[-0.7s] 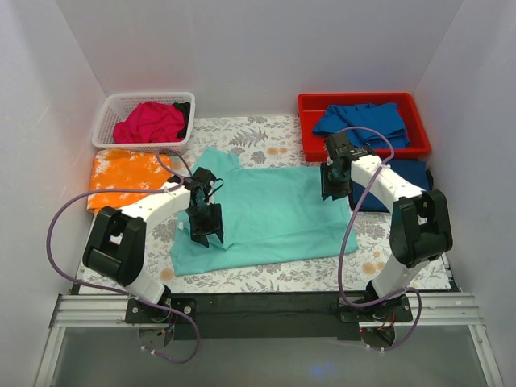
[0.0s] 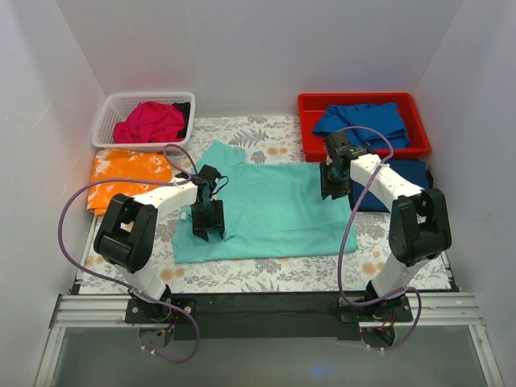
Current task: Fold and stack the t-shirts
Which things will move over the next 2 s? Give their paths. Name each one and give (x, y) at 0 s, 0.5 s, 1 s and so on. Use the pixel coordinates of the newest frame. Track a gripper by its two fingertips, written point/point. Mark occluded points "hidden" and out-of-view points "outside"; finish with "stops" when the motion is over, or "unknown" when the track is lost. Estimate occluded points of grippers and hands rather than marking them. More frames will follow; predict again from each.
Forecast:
robot's left gripper: (213, 242)/(222, 234) (215, 225)/(224, 218) (219, 205)/(228, 198) (205, 205)/(214, 195) (193, 244)/(198, 235)
robot's right gripper: (324, 197)/(333, 197) (324, 196)/(333, 196) (324, 196)/(333, 197) (325, 222)/(334, 222) (323, 238)/(332, 238)

